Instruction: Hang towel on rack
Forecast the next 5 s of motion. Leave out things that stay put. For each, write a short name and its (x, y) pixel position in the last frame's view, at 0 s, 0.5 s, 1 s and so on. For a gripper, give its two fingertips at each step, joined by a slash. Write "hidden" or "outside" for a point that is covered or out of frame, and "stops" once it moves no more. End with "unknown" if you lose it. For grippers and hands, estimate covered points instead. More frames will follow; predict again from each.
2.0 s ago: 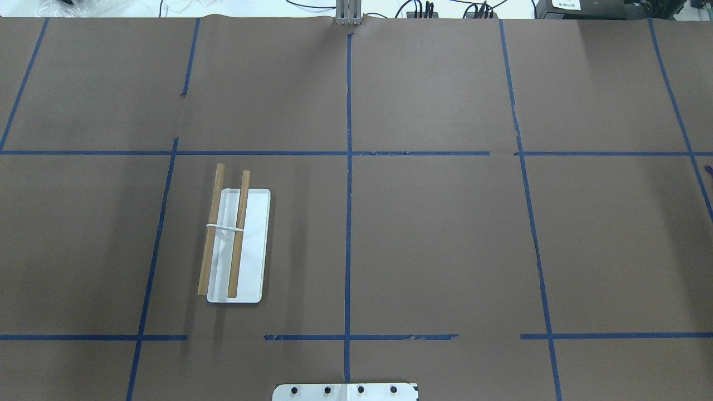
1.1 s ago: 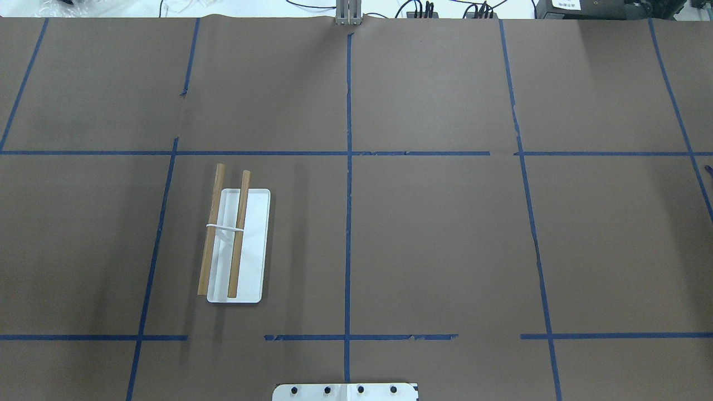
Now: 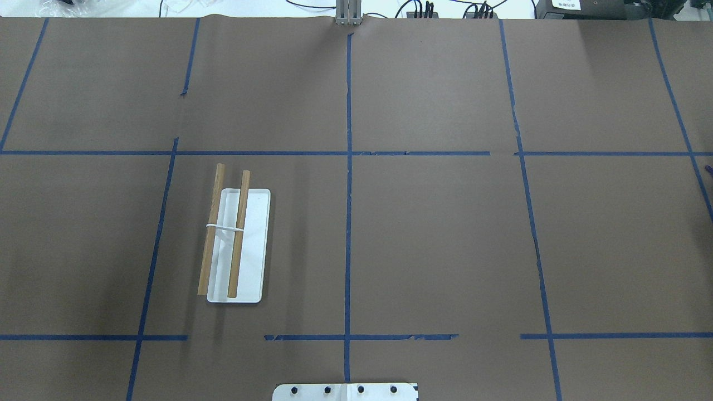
purple towel: (711, 170) (711, 170) (711, 170) hidden (696, 72) (608, 72) (466, 94) (378, 125) (358, 134) (344, 141) (342, 143)
robot's left gripper: outside outside outside outside outside outside outside/(28, 75) (126, 83)/(153, 70) (238, 121)/(268, 97) (273, 130)/(301, 108) (288, 131)/(314, 112)
robot's right gripper: outside outside outside outside outside (604, 80)/(608, 80) (457, 107)/(463, 106) (378, 140)/(383, 139) (358, 147)/(364, 146) (350, 155)/(356, 154) (348, 158)/(355, 156)

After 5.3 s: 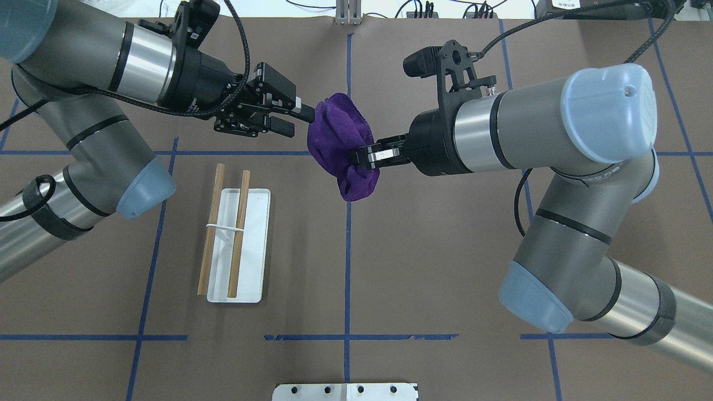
purple towel: (341, 145) (340, 145) (339, 147) (335, 148) (328, 151) (328, 154) (319, 161) (311, 168) (325, 167) (345, 148) (335, 173)
robot's left gripper: (293, 130)/(314, 116) (300, 130)/(318, 117) (305, 133)/(322, 122) (308, 135)/(323, 125) (310, 135)/(322, 127) (314, 133)/(315, 132) (314, 133)/(314, 133) (314, 130)/(315, 130) (323, 107)/(324, 106) (346, 86)/(346, 85) (343, 116)/(344, 116)
robot's right gripper: (348, 158)/(354, 157) (348, 159)/(354, 157) (347, 160)/(353, 158) (342, 160)/(348, 159) (333, 164)/(339, 163) (332, 166)/(339, 164) (330, 168)/(349, 163) (348, 164)/(391, 156) (438, 115)/(488, 118) (537, 116)/(590, 108) (648, 123)/(701, 104)

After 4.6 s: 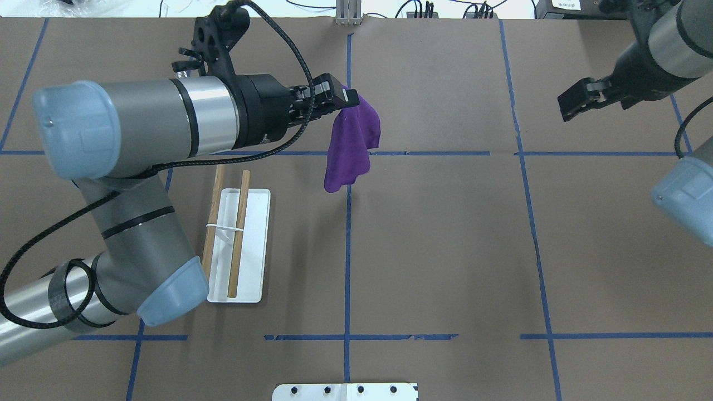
purple towel: (351, 141) (330, 182) (288, 219) (247, 223) (222, 218) (212, 218) (208, 216) (218, 219) (228, 222) (234, 224) (234, 224)
robot's left gripper: (352, 95)/(353, 94) (336, 122)/(337, 122) (273, 162)/(274, 162) (215, 173)/(216, 173) (150, 174)/(151, 173) (135, 177)/(136, 177) (114, 188)/(116, 188) (85, 187)/(123, 192) (24, 171)/(69, 184) outside outside
robot's right gripper: (559, 118)/(612, 107) (675, 126)/outside outside outside outside outside outside outside outside outside outside

